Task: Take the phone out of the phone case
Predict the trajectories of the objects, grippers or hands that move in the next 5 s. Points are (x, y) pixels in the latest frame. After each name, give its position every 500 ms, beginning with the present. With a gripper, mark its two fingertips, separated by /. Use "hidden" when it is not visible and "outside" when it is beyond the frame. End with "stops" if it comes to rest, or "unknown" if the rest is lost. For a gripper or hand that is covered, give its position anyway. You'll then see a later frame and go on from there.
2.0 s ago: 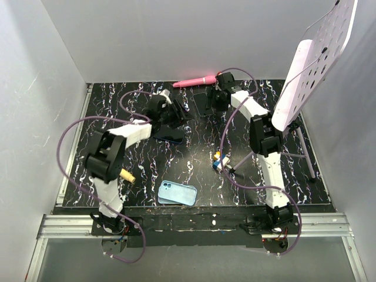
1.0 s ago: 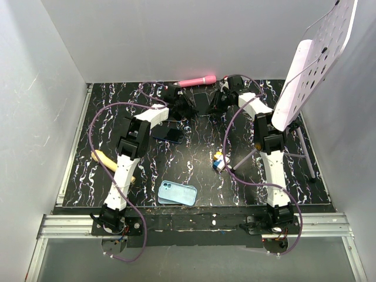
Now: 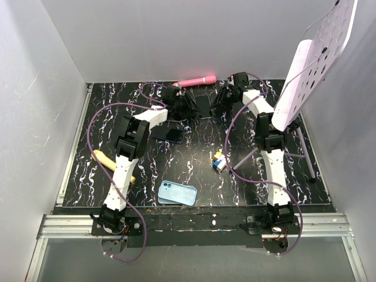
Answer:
black smartphone: (203, 106) (202, 118) (203, 134) (203, 135) (202, 135) (201, 135) (198, 136) (195, 140) (188, 149) (186, 153) (186, 155)
clear phone case with white ring: (203, 106) (202, 118) (203, 134) (203, 135) (202, 135) (201, 135) (198, 136) (195, 140) (188, 149) (186, 153) (186, 155)
robot's left gripper: (195, 115)/(200, 111) (195, 120)/(197, 118) (193, 145)/(200, 142) (176, 146)/(188, 141) (174, 152)/(179, 148) (166, 150)/(177, 140) (156, 151)/(168, 142) (167, 154)/(175, 146) (175, 146)/(181, 140) (181, 147)/(182, 146) (182, 147)/(183, 147)
robot's right gripper: (210, 108)/(214, 110) (208, 117)/(209, 118) (202, 137)/(212, 141) (197, 133)/(211, 134) (194, 135)/(209, 133) (195, 137)/(207, 134) (200, 142)/(212, 136) (187, 142)/(200, 134) (180, 151)/(192, 143) (176, 156)/(188, 148) (191, 171)/(202, 161)

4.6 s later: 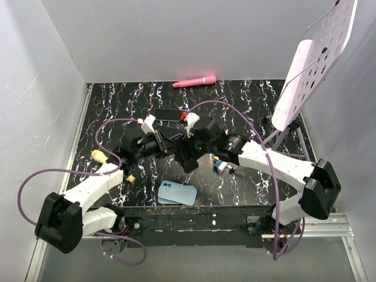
robot's left gripper: (181, 148)/(182, 147) (183, 149)/(184, 148) (186, 148)/(187, 148) (186, 150)/(186, 150) (189, 150)/(189, 150) (196, 146)/(195, 146) (193, 144)/(193, 143) stops
robot's right gripper: (176, 158)/(188, 149) (195, 176)/(205, 166) (198, 179)/(199, 176) (195, 177)/(195, 175) (193, 180)/(193, 180) (186, 169)/(186, 169) (193, 181)/(196, 173) (198, 176)/(198, 171) (197, 177)/(197, 172) (195, 176)/(195, 173) (194, 175)/(194, 171)

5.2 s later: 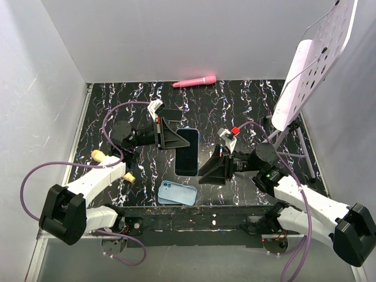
black smartphone: (187, 152) (187, 152) (185, 153) (184, 146) (180, 146) (171, 145) (168, 146) (166, 145) (163, 148) stops
clear phone case with white ring: (187, 152) (187, 152) (185, 153) (184, 146) (180, 146) (171, 145) (168, 145) (166, 144) (163, 148) stops
robot's left gripper: (190, 143)/(190, 143) (190, 143)/(190, 143) (189, 143)/(189, 143) (187, 135)/(187, 135) (184, 138)/(184, 138) (170, 134)/(170, 134) (167, 136)/(167, 135) (165, 135)/(165, 135) (169, 149)/(170, 149) (169, 153)/(170, 156) (172, 159)/(173, 168)
robot's right gripper: (198, 180)/(196, 173) (195, 178)/(193, 173) (193, 176)/(193, 176) (187, 166)/(188, 165) (194, 160)/(195, 159) (189, 161)/(188, 161) (183, 158)/(183, 160) (178, 156)/(178, 156) stops

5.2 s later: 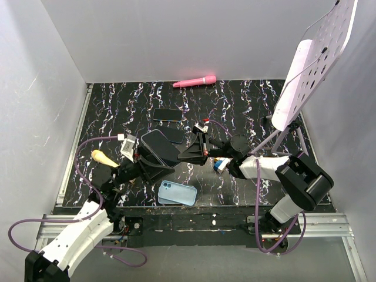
black smartphone: (162, 148) (163, 143) (163, 143) (163, 146) (167, 146) (165, 156) stops
clear phone case with white ring: (162, 148) (163, 143) (159, 136) (141, 134) (113, 140) (104, 136) (107, 136) (109, 136) (115, 135) (128, 136) (132, 135)
robot's left gripper: (174, 162)/(175, 169) (173, 164)/(174, 167) (167, 155)/(169, 156) (160, 151)/(161, 151) (128, 155)/(130, 154) (122, 153)/(124, 152) (123, 154)/(125, 153) (125, 155)/(127, 154) (132, 154)/(134, 153) (145, 152)/(146, 152) (148, 154)/(150, 154)
robot's right gripper: (177, 157)/(177, 157) (177, 154)/(177, 154) (176, 151)/(176, 151) (176, 157)/(176, 157) (178, 150)/(178, 150) (177, 157)/(177, 157) (175, 157)/(175, 157) (175, 153)/(176, 152) (176, 140)/(185, 134) (164, 142)/(170, 147) (150, 146)/(154, 151)

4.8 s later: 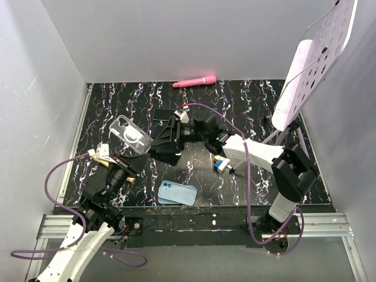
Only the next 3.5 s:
clear phone case with white ring: (131, 135) (133, 136) (153, 160) (173, 183) (177, 189) stops
robot's left gripper: (147, 153)/(148, 153) (150, 155)/(151, 155) (132, 158)/(147, 154) (115, 157)/(133, 150) (118, 157)/(137, 150) (120, 155)/(139, 149) (122, 153)/(141, 147) (114, 147)/(132, 142)
robot's right gripper: (151, 144)/(156, 150) (150, 144)/(151, 146) (166, 155)/(166, 155) (192, 185)/(192, 185) (193, 191)/(193, 191) (192, 193)/(202, 192) (198, 184)/(212, 181) (215, 170)/(230, 166)

